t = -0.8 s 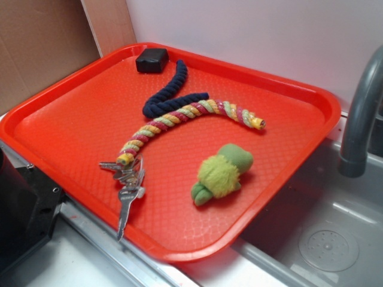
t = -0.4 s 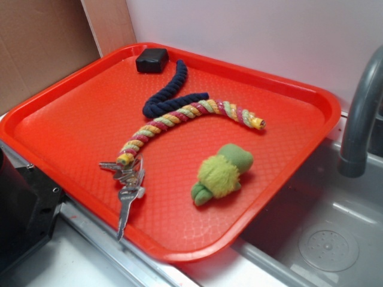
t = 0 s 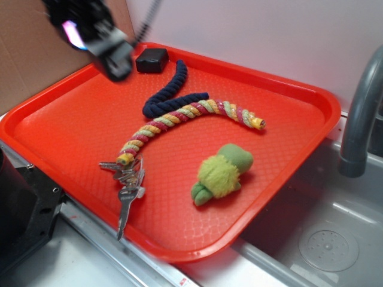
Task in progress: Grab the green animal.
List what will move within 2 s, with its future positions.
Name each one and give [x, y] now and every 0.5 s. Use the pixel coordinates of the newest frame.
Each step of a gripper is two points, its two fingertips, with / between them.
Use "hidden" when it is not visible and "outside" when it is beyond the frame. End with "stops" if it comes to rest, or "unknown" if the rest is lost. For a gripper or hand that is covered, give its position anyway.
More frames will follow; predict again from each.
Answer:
green plush animal: [221, 173] [221, 173] [225, 170] [220, 150] [183, 114]
black robot gripper: [121, 78]/[97, 59] [187, 154]/[164, 127] [230, 195]/[209, 166] [223, 173]/[209, 152] [186, 136]/[171, 115]

